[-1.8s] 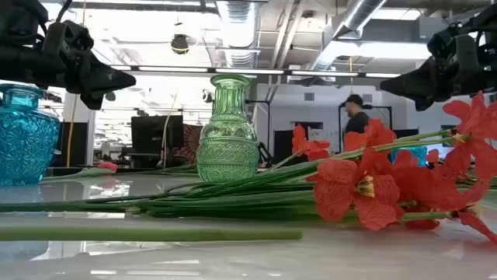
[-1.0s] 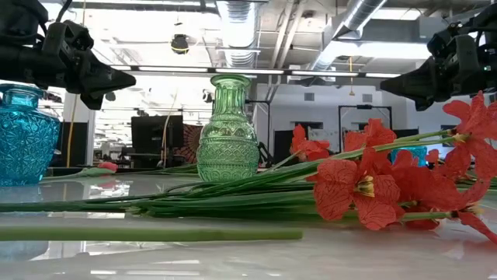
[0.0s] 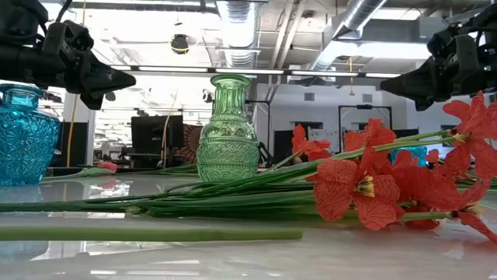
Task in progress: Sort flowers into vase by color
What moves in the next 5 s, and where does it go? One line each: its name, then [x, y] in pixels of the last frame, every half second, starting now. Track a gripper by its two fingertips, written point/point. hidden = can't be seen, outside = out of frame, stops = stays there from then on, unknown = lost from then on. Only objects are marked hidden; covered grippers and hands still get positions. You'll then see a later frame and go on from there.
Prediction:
robot's left gripper: [135, 83]/[135, 83] [135, 83]/[135, 83] [136, 83]/[136, 83] [144, 59]/[144, 58] [181, 45]/[180, 44] [191, 65]/[190, 64] [191, 65]/[190, 62] [194, 58]/[192, 55] [182, 17]/outside [167, 55]/[144, 26] [163, 153]/[136, 140]
robot's right gripper: [381, 89]/[380, 90] [381, 89]/[380, 90] [381, 88]/[380, 88] [380, 63]/[380, 64] [363, 54]/[363, 55] [394, 95]/[388, 97] [460, 125]/[430, 125] [494, 156]/[451, 150] [454, 129]/[419, 122] [456, 128]/[422, 122] [471, 128]/[433, 124]

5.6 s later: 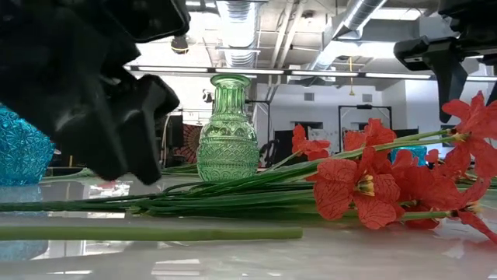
red artificial flower bunch with green leaves: [342, 187] [338, 127] [335, 68] [242, 37] [128, 13] [86, 11] [116, 9] [124, 11] [121, 13] [106, 10] [91, 6]
robot's left gripper: [154, 183]/[122, 181] [147, 216]/[128, 221] [173, 127]/[173, 127] outside outside outside [93, 26]/[92, 25] [95, 41]/[95, 41] [95, 32]/[95, 32] [95, 13]/[95, 13] outside
robot's right gripper: [489, 127]/[446, 123] [488, 127]/[445, 123] [487, 127]/[445, 123] [487, 127]/[444, 123] [480, 123]/[439, 120] [476, 123]/[435, 119] [474, 122]/[434, 118] [474, 122]/[434, 118] [474, 122]/[434, 118] [442, 118]/[410, 114] [377, 100]/[359, 101]

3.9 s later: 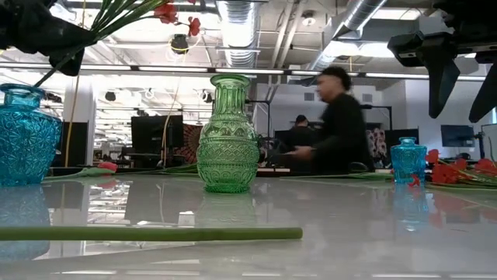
red artificial flower bunch with green leaves: [124, 14] [109, 10] [94, 7] [82, 4] [92, 4] [124, 4] [167, 6] [202, 9] [208, 9] [196, 7] [183, 6]
robot's left gripper: [95, 40]/[95, 40] [93, 11]/[93, 11] outside outside outside outside outside [205, 18]/[205, 18] [222, 18]/[222, 18] [209, 9]/[209, 9] [184, 8]/[184, 8]
robot's right gripper: [474, 122]/[434, 118] [457, 120]/[421, 116] [383, 102]/[362, 102] [372, 96]/[360, 102] [345, 76]/[338, 86] [323, 92]/[321, 97] [322, 95]/[320, 99] [326, 91]/[322, 96] [333, 93]/[332, 101] [259, 3]/[263, 16] outside/[209, 2]

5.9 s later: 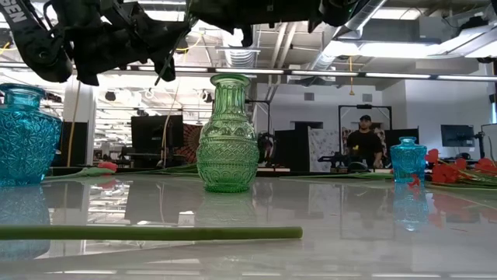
red artificial flower bunch with green leaves: [189, 11] [188, 14] [190, 16] [191, 14] [192, 15] [174, 14] [150, 12] [91, 13] [79, 13] [83, 12] [82, 9]
robot's left gripper: [189, 26]/[189, 26] [190, 35]/[182, 25] [189, 45]/[183, 36] [190, 55]/[185, 48] [191, 48]/[186, 41] [188, 44]/[188, 44] [174, 21]/[174, 21] outside outside [91, 18]/[91, 18] outside
robot's right gripper: [190, 10]/[192, 13] [190, 17]/[191, 18] [190, 20]/[190, 21] [190, 17]/[191, 18] [190, 21]/[191, 22] [189, 19]/[191, 23] [184, 8]/[193, 30] [184, 10]/[194, 36] [184, 12]/[194, 37] [186, 18]/[195, 42] [187, 20]/[196, 43]

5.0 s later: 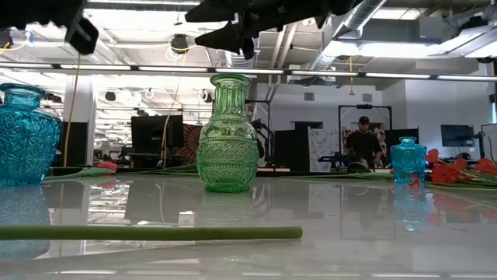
red artificial flower bunch with green leaves: [82, 9] [84, 11] [69, 12] [57, 12] [50, 11] [43, 11] [55, 11] [62, 11] stops
robot's left gripper: outside outside [84, 3]/[84, 3] outside outside outside [61, 10]/[61, 10] [65, 18]/[65, 18] stops
robot's right gripper: [187, 20]/[196, 43] [191, 33]/[200, 53] [195, 41]/[204, 58] [194, 39]/[203, 58] [193, 38]/[203, 58] [190, 30]/[199, 50] outside/[143, 16] outside/[121, 8] outside outside/[125, 0] outside/[101, 6]

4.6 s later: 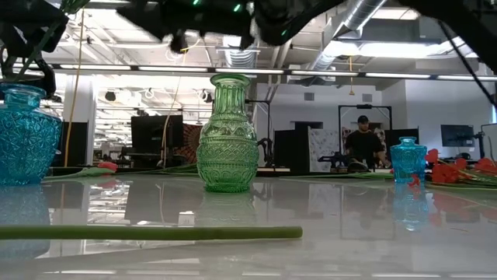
red artificial flower bunch with green leaves: [64, 11] [64, 11] [64, 11] [64, 11] [66, 11] [70, 12] [76, 15] [75, 19] [73, 22] [58, 36] [55, 43]
robot's left gripper: [65, 19]/[65, 19] [65, 19]/[65, 19] [66, 19]/[66, 19] [66, 20]/[66, 20] [66, 20]/[66, 20] [70, 21]/[62, 15] [67, 36]/[54, 22] [64, 42]/[52, 29] [62, 47]/[50, 34] [60, 49]/[48, 36] [51, 53]/[41, 39]
robot's right gripper: outside/[114, 13] outside/[102, 5] outside outside/[80, 12] outside/[77, 5] outside/[75, 0] [75, 0]/[76, 1] [65, 10]/[67, 12] [63, 7]/[70, 15] [62, 32]/[83, 53] [107, 47]/[121, 63]

